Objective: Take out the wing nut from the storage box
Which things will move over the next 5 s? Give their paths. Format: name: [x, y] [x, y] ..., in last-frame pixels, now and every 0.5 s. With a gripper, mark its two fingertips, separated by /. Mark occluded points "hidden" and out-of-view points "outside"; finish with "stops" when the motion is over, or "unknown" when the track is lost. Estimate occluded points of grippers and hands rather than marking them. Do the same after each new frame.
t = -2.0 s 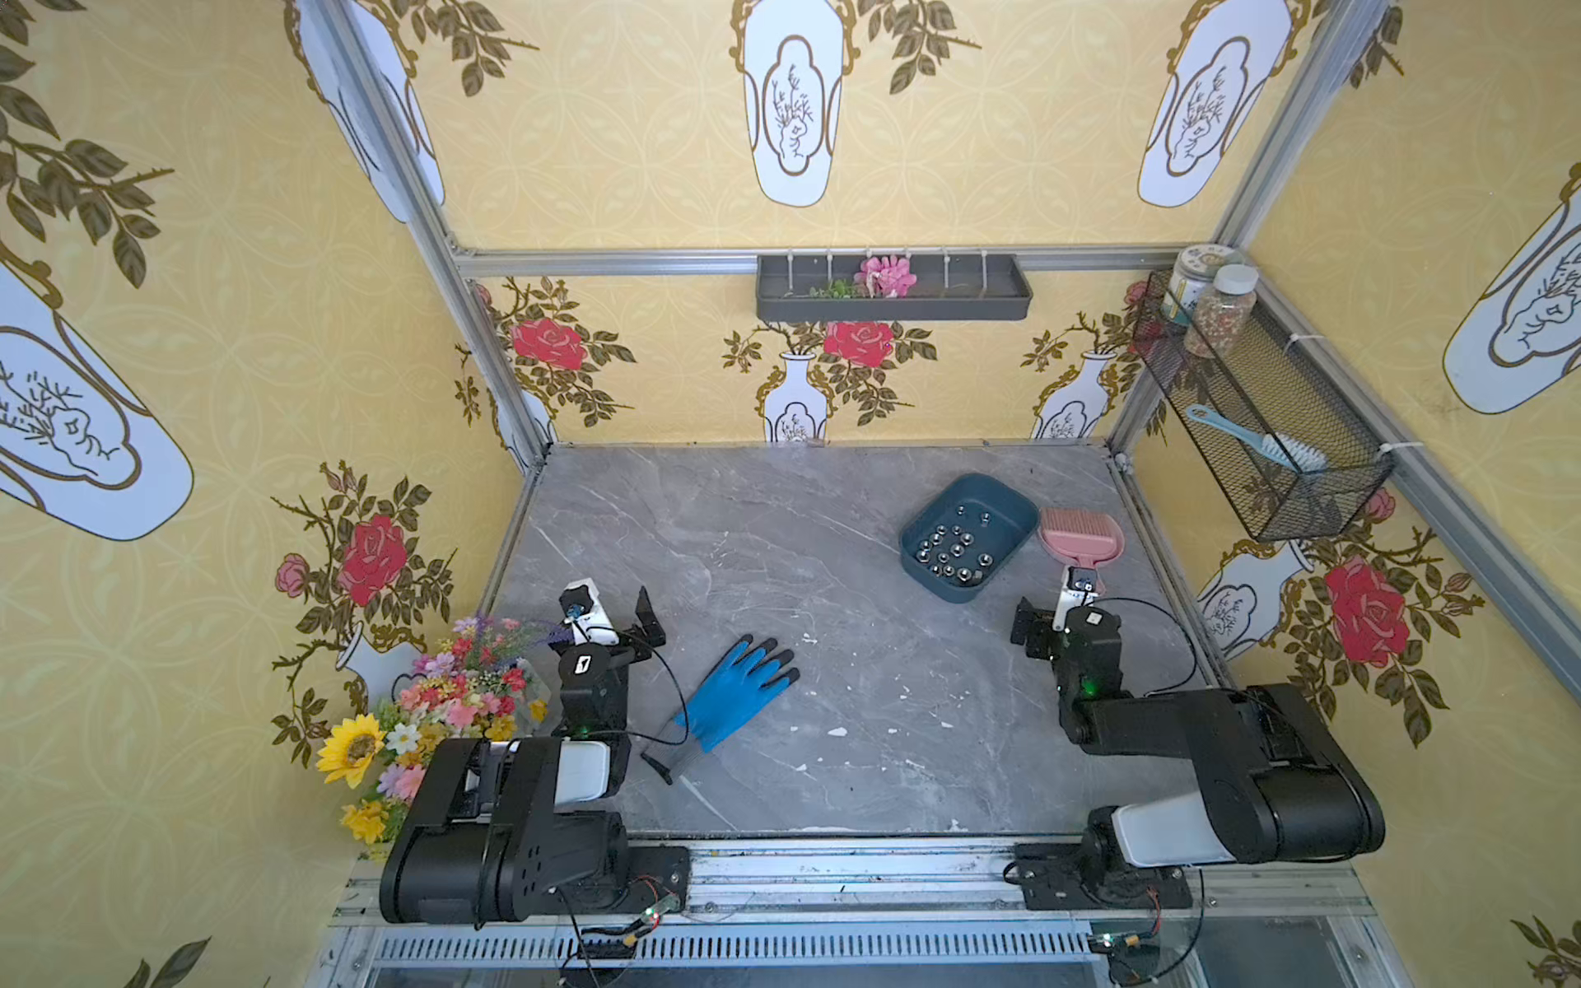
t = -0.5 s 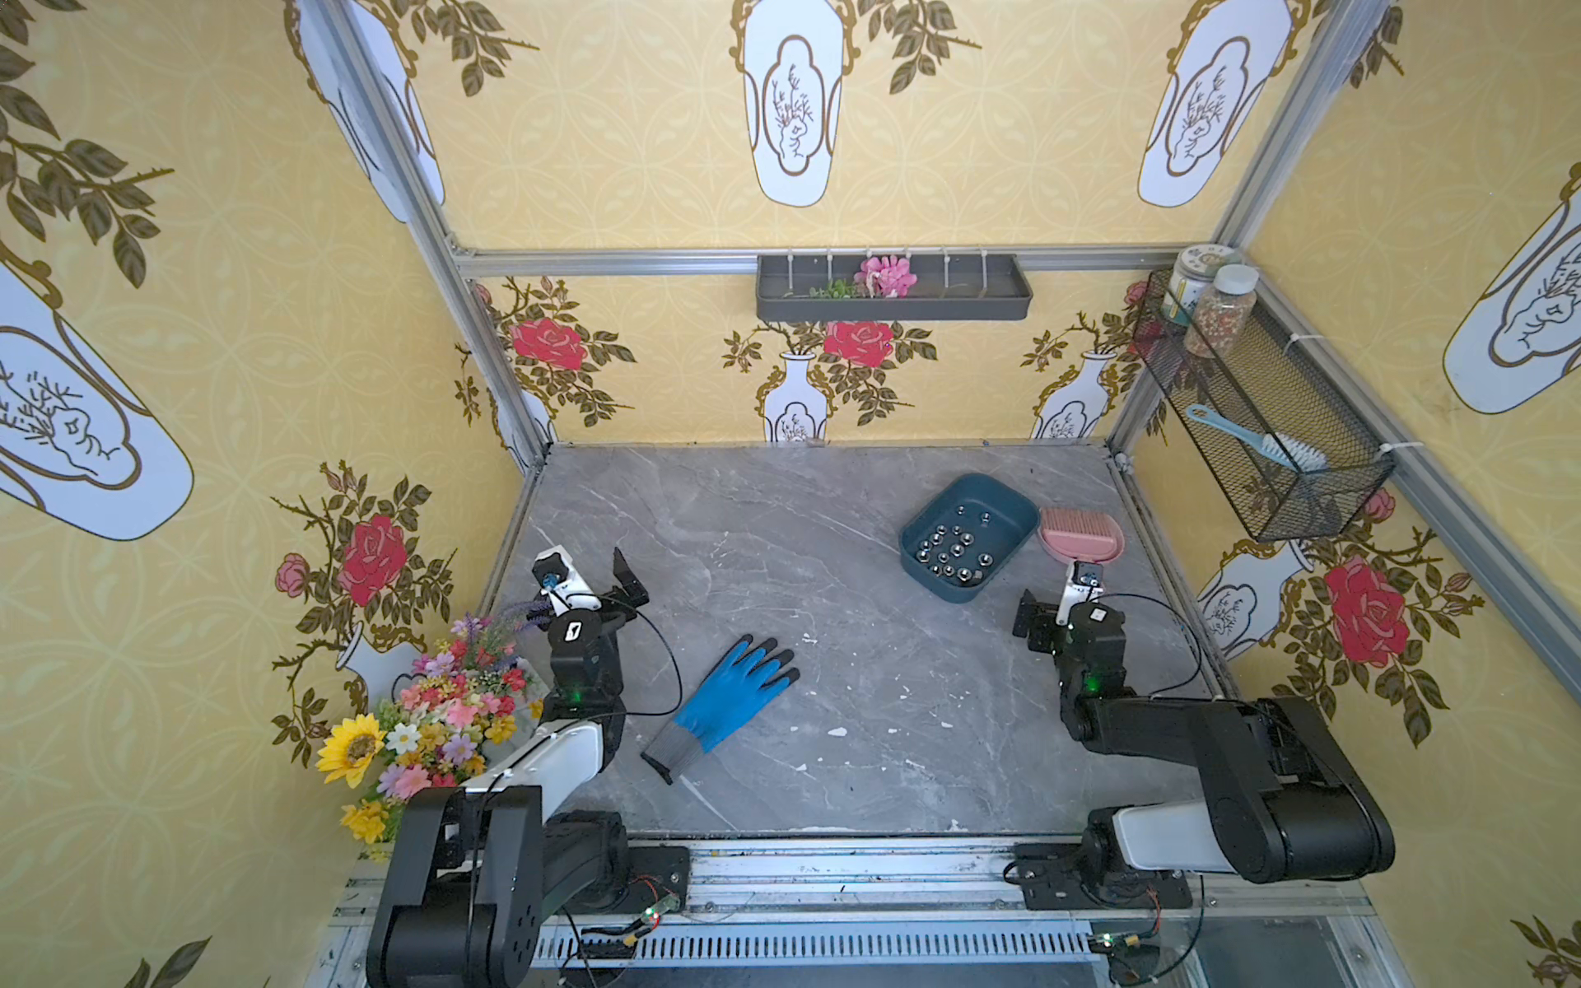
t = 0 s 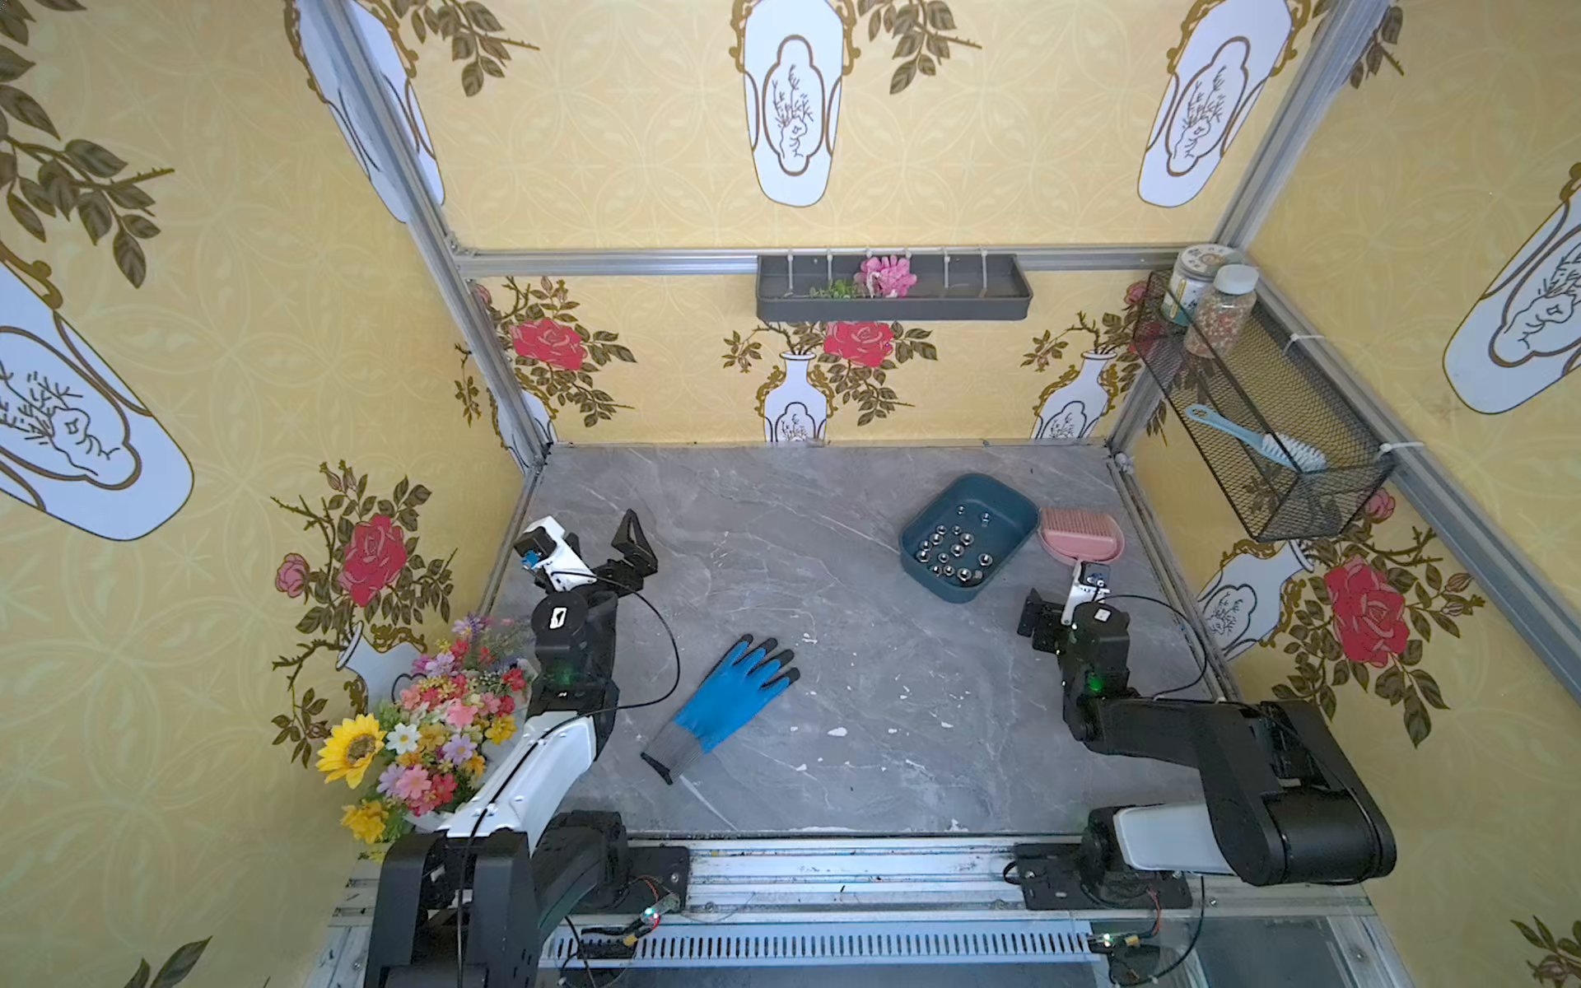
teal storage box: [968, 536] [968, 536] [968, 536] [968, 536] [968, 536] [945, 548] [922, 580] [905, 624] [896, 648] [888, 637] [884, 629]
metal wing nut: [951, 551] [951, 551] [951, 551] [951, 551] [951, 551] [931, 566] [907, 603] [886, 643] [877, 634] [866, 611] [865, 604]
metal wing nut: [966, 561] [966, 561] [966, 561] [966, 561] [966, 561] [946, 579] [925, 614] [907, 649] [898, 636] [889, 611] [886, 604]
robot's left gripper: [576, 535]/[631, 513] [620, 516]/[641, 483] [662, 491]/[679, 455] [709, 505]/[703, 471] [727, 511]/[710, 475] [735, 508]/[729, 473] [708, 507]/[739, 477] [664, 513]/[710, 482] [659, 514]/[707, 485] [679, 514]/[723, 486] [703, 559]/[745, 531]
robot's right gripper: [1034, 592]/[1094, 604] [1040, 566]/[1101, 580] [1095, 536]/[1145, 581] [1037, 537]/[1078, 573] [1000, 541]/[1027, 564] [993, 554]/[995, 555] [951, 576]/[953, 577] [944, 626]/[946, 627] [934, 647]/[936, 648] [926, 619]/[928, 619] [926, 620]/[929, 620]

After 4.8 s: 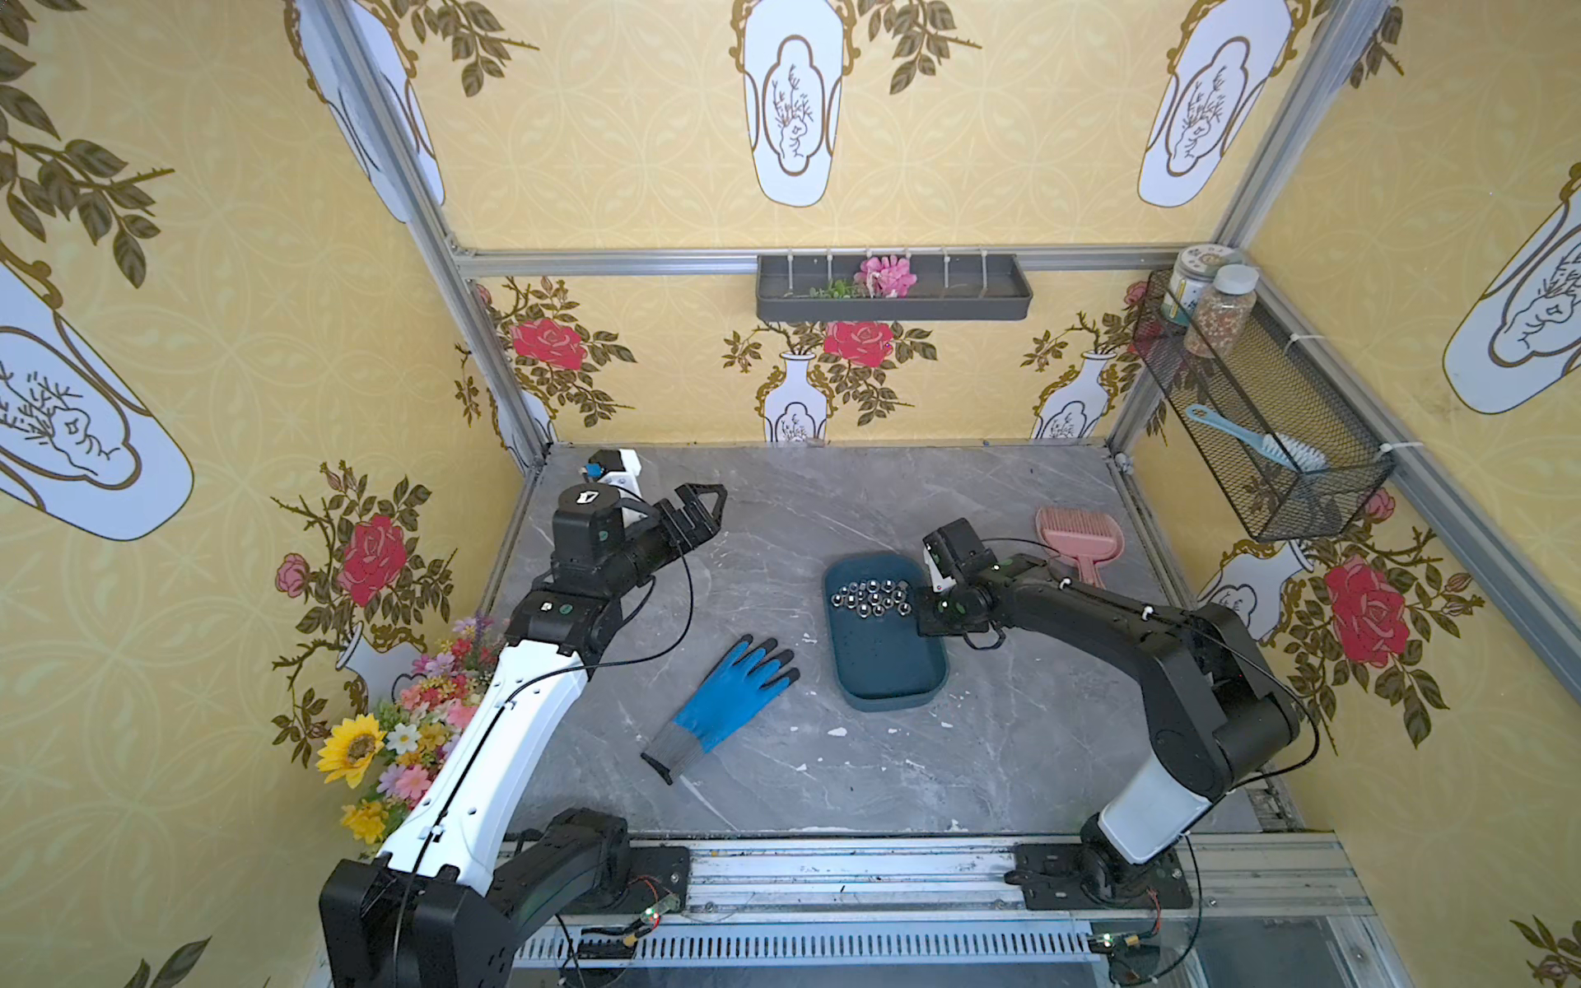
blue work glove: [724, 701] [724, 701] [724, 701] [698, 705] stops
robot's left gripper: [681, 519]/[725, 491] [725, 619]/[768, 593] [740, 674]/[792, 662] [705, 694]/[750, 675] [697, 648]/[745, 622] [708, 585]/[756, 556] [697, 568]/[745, 537] [692, 578]/[740, 547] stops
robot's right gripper: [925, 620]/[927, 620] [905, 614]/[936, 616] [912, 589]/[951, 593] [932, 588]/[972, 597] [920, 596]/[957, 603] [884, 606]/[917, 611] [857, 608]/[883, 608] [856, 628]/[876, 626] [861, 619]/[880, 617] stops

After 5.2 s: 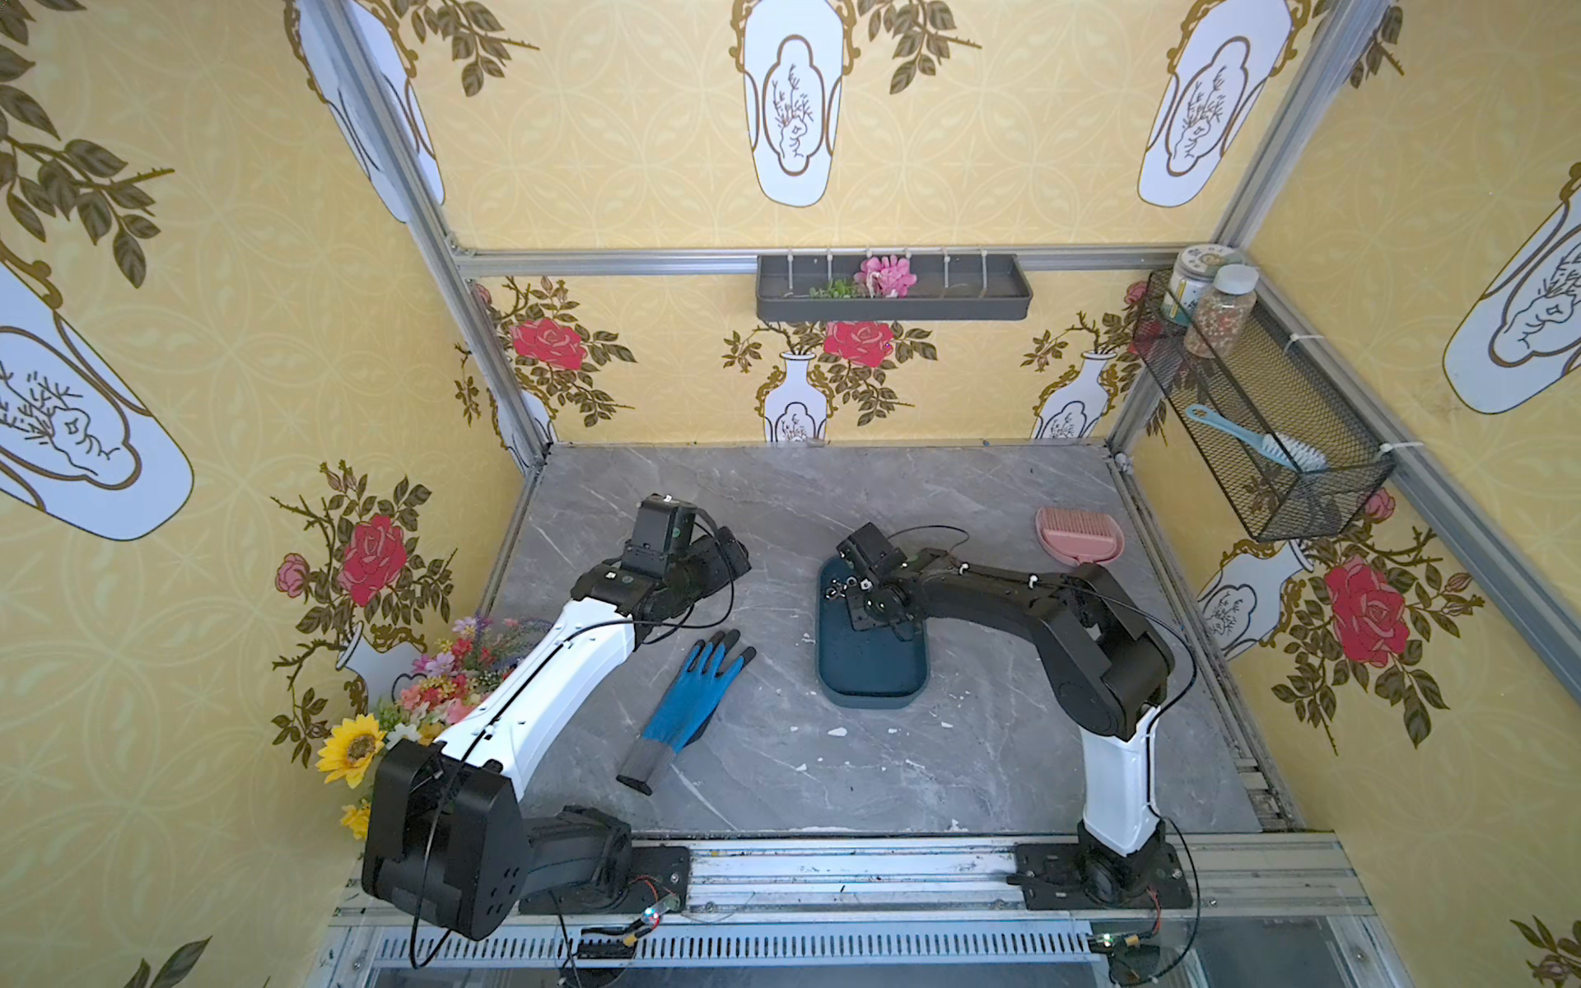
robot's left gripper: [698, 582]/[744, 551] [706, 586]/[753, 555] [708, 587]/[754, 557] [712, 592]/[757, 562] [715, 593]/[760, 563] [727, 599]/[772, 570] [809, 583]/[848, 573] [862, 610]/[893, 612] [870, 623]/[906, 631] stops
robot's right gripper: [863, 612]/[873, 610] [868, 590]/[878, 589] [944, 562]/[954, 564] [943, 581]/[953, 582] [935, 579]/[959, 584] [920, 577]/[948, 581] [944, 580]/[973, 586] [957, 587]/[986, 594] [962, 584]/[992, 592] stops

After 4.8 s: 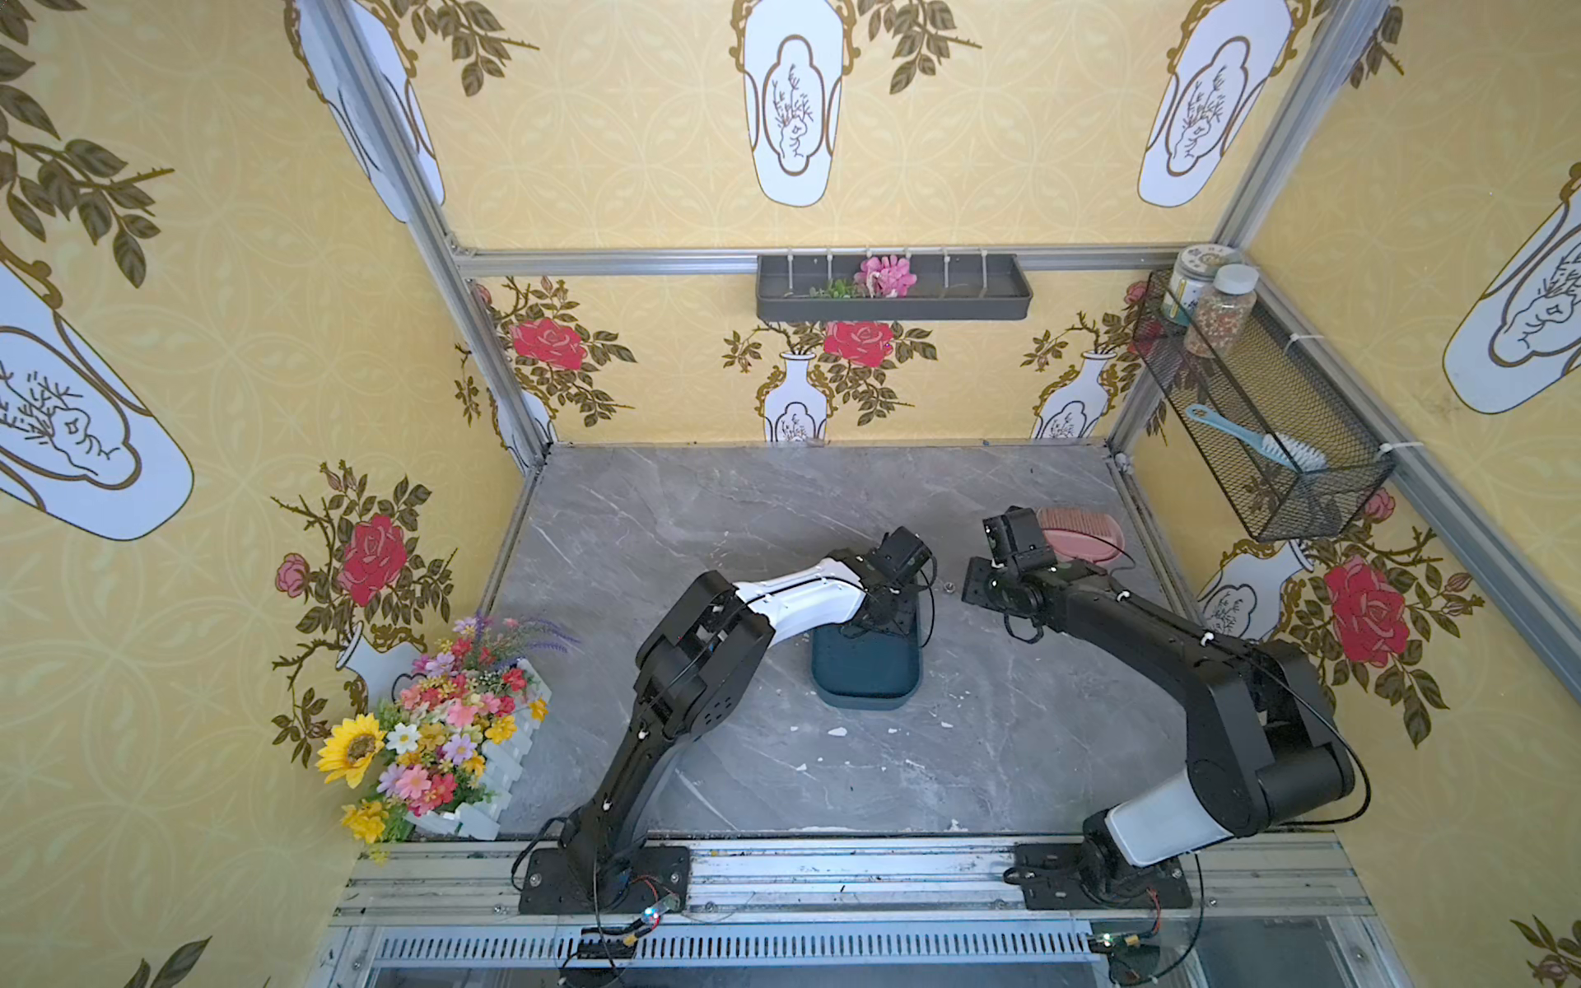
robot's left gripper: [876, 619]/[901, 624] [881, 623]/[894, 626] [838, 578]/[851, 577] [768, 586]/[780, 582] [763, 595]/[782, 588] [769, 573]/[800, 559] [757, 574]/[792, 559] [750, 580]/[787, 565] stops
robot's right gripper: [968, 581]/[997, 590] [970, 580]/[999, 589] [971, 579]/[1000, 588] [972, 579]/[1001, 588] [971, 579]/[1001, 588] [956, 573]/[988, 582] [849, 596]/[875, 593] [832, 615]/[856, 611] [833, 608]/[856, 604] [840, 607]/[852, 605] [849, 607]/[861, 604]

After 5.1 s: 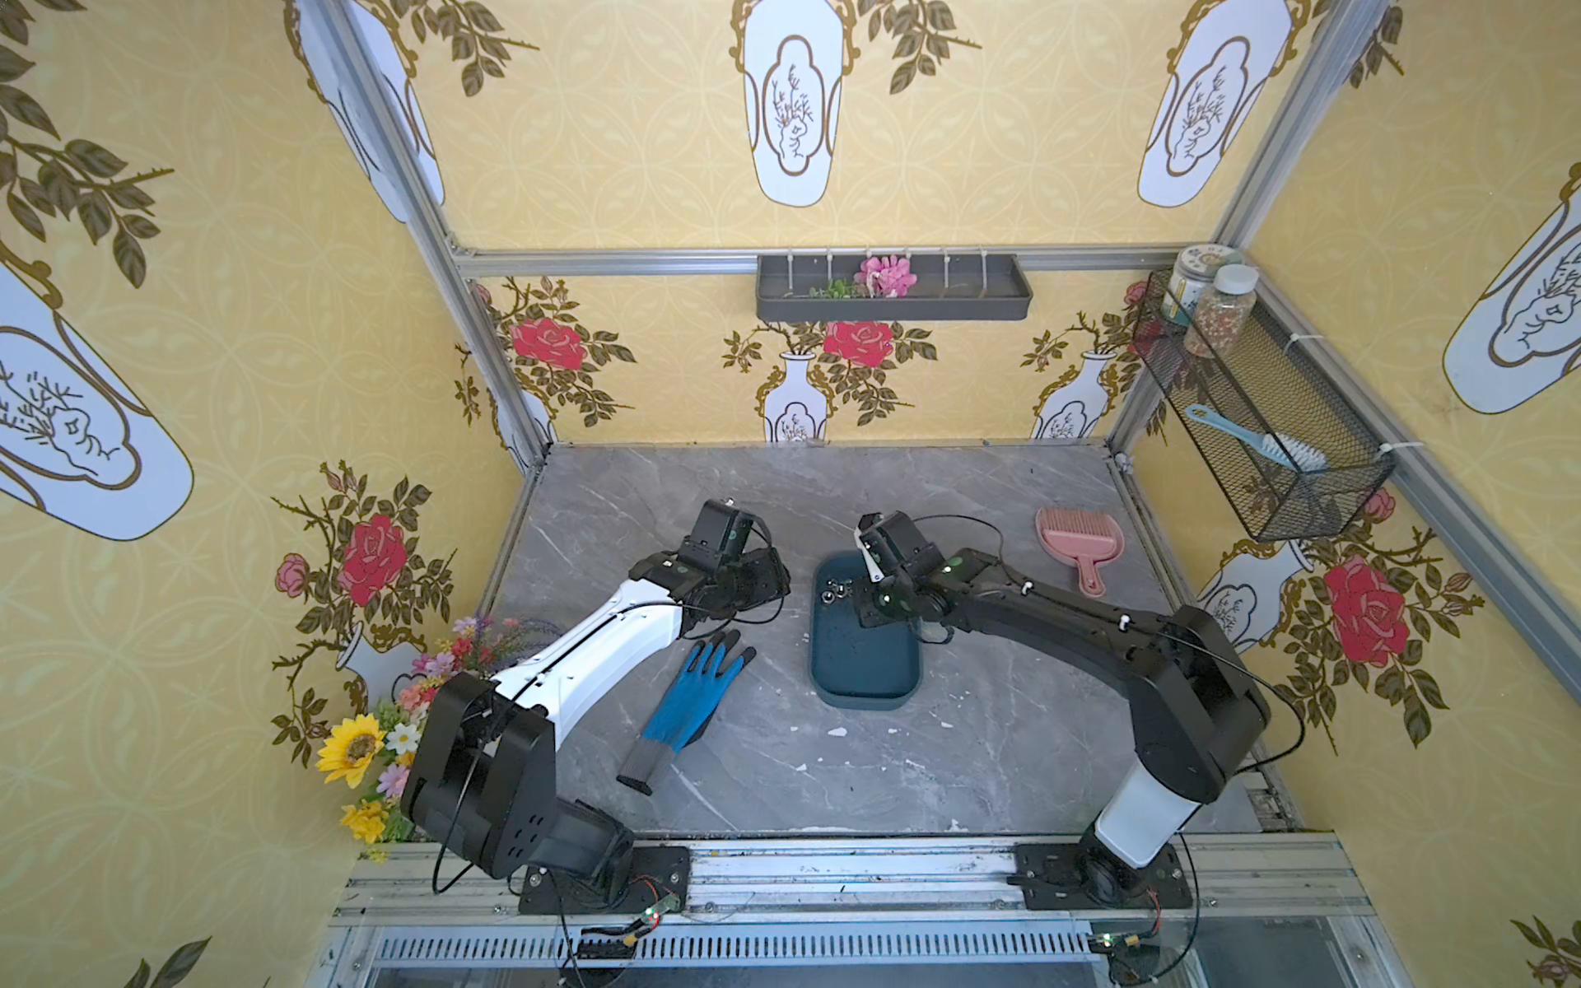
robot's left gripper: [750, 592]/[788, 576] [754, 593]/[792, 577] [755, 594]/[793, 578] [756, 594]/[794, 578] [760, 597]/[799, 581] [837, 584]/[873, 579] [858, 612]/[881, 613] [854, 611]/[871, 613] [846, 608]/[873, 611] [851, 602]/[874, 606] [861, 604]/[877, 606]
robot's right gripper: [857, 601]/[870, 599] [954, 584]/[967, 586] [960, 586]/[972, 589] [960, 587]/[979, 593] [961, 575]/[990, 585] [955, 581]/[985, 592] [963, 582]/[992, 593] stops

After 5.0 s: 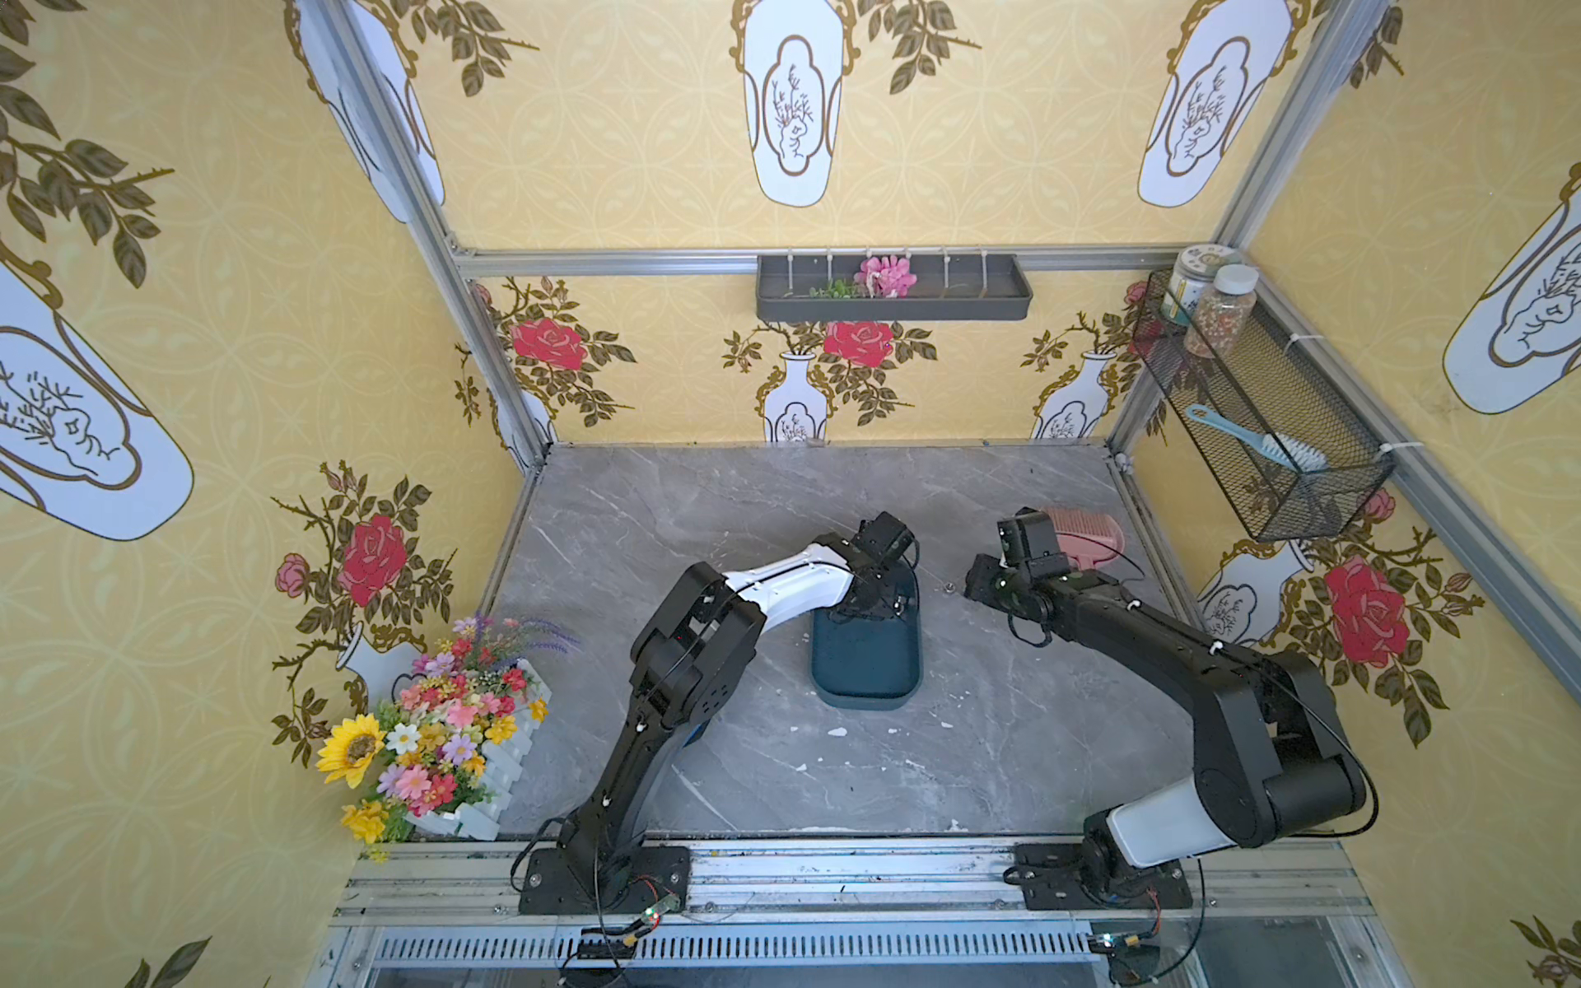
robot's left gripper: [861, 605]/[877, 607] [852, 598]/[868, 597] [773, 578]/[789, 574] [770, 601]/[783, 597] [763, 610]/[785, 604] [763, 588]/[792, 580] [753, 587]/[785, 577] stops
robot's right gripper: [968, 576]/[997, 587] [970, 576]/[999, 587] [971, 575]/[1000, 587] [970, 576]/[999, 588] [968, 578]/[998, 591] [961, 573]/[992, 585] [865, 595]/[891, 593] [848, 605]/[872, 601] stops

